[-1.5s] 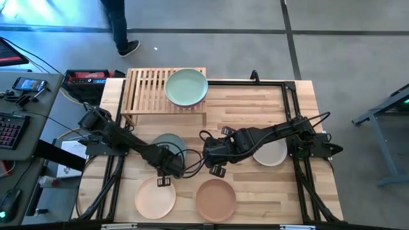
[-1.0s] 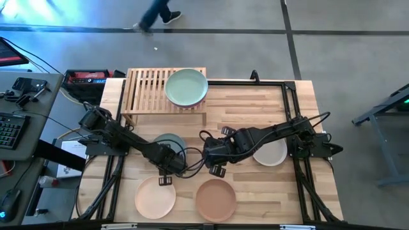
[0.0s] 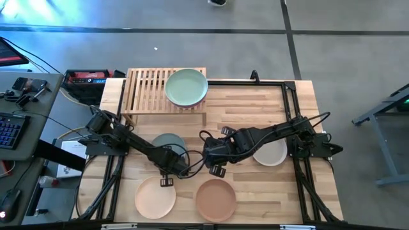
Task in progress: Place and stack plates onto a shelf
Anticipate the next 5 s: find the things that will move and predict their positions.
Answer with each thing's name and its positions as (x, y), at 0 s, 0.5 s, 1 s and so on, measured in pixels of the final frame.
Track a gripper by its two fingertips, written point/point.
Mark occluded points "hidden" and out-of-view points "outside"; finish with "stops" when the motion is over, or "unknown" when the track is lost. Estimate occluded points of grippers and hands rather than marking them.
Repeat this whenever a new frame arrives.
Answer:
blue-gray plate: (169, 150) (165, 150) (160, 151) (150, 135) (145, 111) (141, 88) (141, 85) (142, 88) stops
robot's left gripper: (168, 169)/(168, 169) (163, 172)/(163, 172) (156, 171)/(156, 171) (145, 156)/(145, 156) (145, 129)/(145, 129) (142, 109)/(142, 109) (144, 104)/(144, 104) (146, 103)/(146, 103) (147, 104)/(147, 104) (147, 103)/(148, 106) (146, 101)/(147, 104)

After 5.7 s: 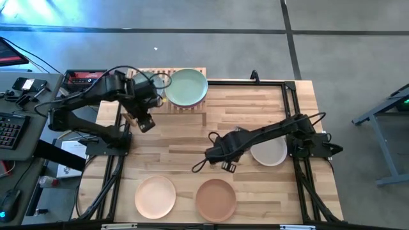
robot's left gripper: (148, 121)/(149, 124) (150, 132)/(151, 135) (151, 134)/(152, 137) (152, 134)/(153, 137) stops
robot's right gripper: (234, 153)/(235, 148) (240, 158)/(243, 154) (249, 155)/(252, 152) (251, 155)/(255, 153) (252, 155)/(255, 152) (253, 152)/(253, 152) (253, 152)/(253, 152) (245, 149)/(245, 149) (246, 151)/(248, 149) (247, 153)/(251, 149) (249, 154)/(253, 151)

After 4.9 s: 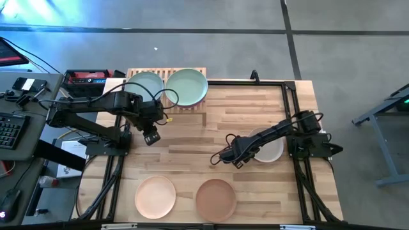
white plate: (266, 145) (265, 145) (264, 145) (250, 150) (226, 147) (202, 146) (193, 151) (191, 151) (190, 150) stops
robot's left gripper: (154, 132)/(155, 134) (154, 132)/(155, 134) (154, 132)/(155, 134) (153, 132)/(155, 134) (153, 132)/(155, 134) (155, 136)/(158, 137) (163, 138)/(165, 138) (163, 138)/(166, 138) (171, 141)/(174, 141) stops
robot's right gripper: (249, 154)/(253, 151) (250, 156)/(252, 155) (251, 155)/(251, 155) (241, 164)/(241, 164) (226, 164)/(226, 164) (217, 163)/(217, 163) (215, 163)/(215, 163) (213, 160)/(213, 160) (212, 158)/(212, 158) (212, 156)/(212, 156) (211, 154)/(211, 154)

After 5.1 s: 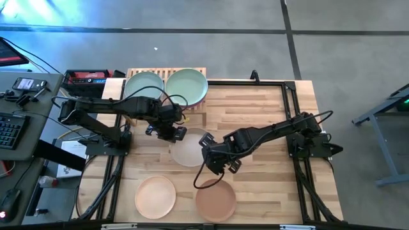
white plate: (190, 147) (189, 149) (185, 144) (175, 126) (158, 103) (147, 93) (144, 88) (144, 84) (145, 86) stops
robot's left gripper: (174, 142)/(174, 142) (174, 142)/(174, 142) (168, 139)/(168, 139) (156, 124)/(156, 124) (138, 106)/(138, 106) (127, 100)/(127, 100) (122, 96)/(122, 96) (126, 94)/(127, 94) stops
robot's right gripper: (211, 154)/(211, 154) (215, 157)/(212, 153) (223, 154)/(219, 147) (225, 150)/(222, 143) (224, 147)/(222, 140) (222, 148)/(220, 141) stops

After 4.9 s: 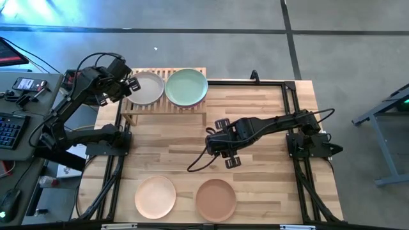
robot's left gripper: (124, 97)/(128, 95) (128, 97)/(131, 96) (131, 98)/(135, 97) (134, 97)/(137, 96) (135, 94)/(139, 93) (146, 95)/(148, 96) (156, 116)/(157, 118) (153, 138)/(153, 140) (150, 146)/(149, 149) (147, 151)/(147, 154) (145, 154)/(145, 157)
robot's right gripper: (222, 149)/(220, 142) (222, 149)/(220, 142) (220, 149)/(218, 141) (220, 148)/(218, 140) (220, 148)/(218, 140) (218, 148)/(219, 141) (216, 160)/(219, 153) (214, 180)/(218, 173) (215, 179)/(218, 173) (211, 181)/(212, 174) (208, 183)/(208, 176)

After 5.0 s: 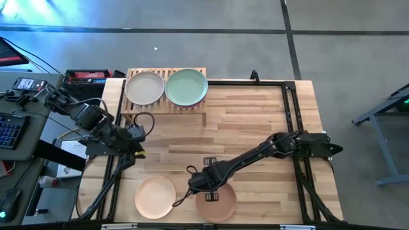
terracotta plate: (216, 200) (216, 200) (216, 201) (215, 201) (210, 201) (206, 195) (202, 179) (198, 161) (196, 150) (194, 147) (193, 146)
robot's left gripper: (145, 154)/(145, 157) (146, 156)/(146, 159) (148, 157)/(148, 161) (148, 157)/(148, 161) (148, 157)/(148, 161) (148, 157)/(149, 161) (152, 150)/(153, 153) (157, 141)/(160, 143) (164, 138)/(167, 140) (170, 138)/(173, 140) (170, 138)/(173, 140)
robot's right gripper: (208, 183)/(208, 176) (209, 183)/(208, 176) (209, 184)/(209, 178) (210, 182)/(210, 182) (212, 180)/(212, 180) (209, 174)/(209, 174) (210, 161)/(210, 161) (209, 145)/(209, 145) (208, 134)/(208, 134) (205, 130)/(205, 130) (202, 131)/(202, 131)

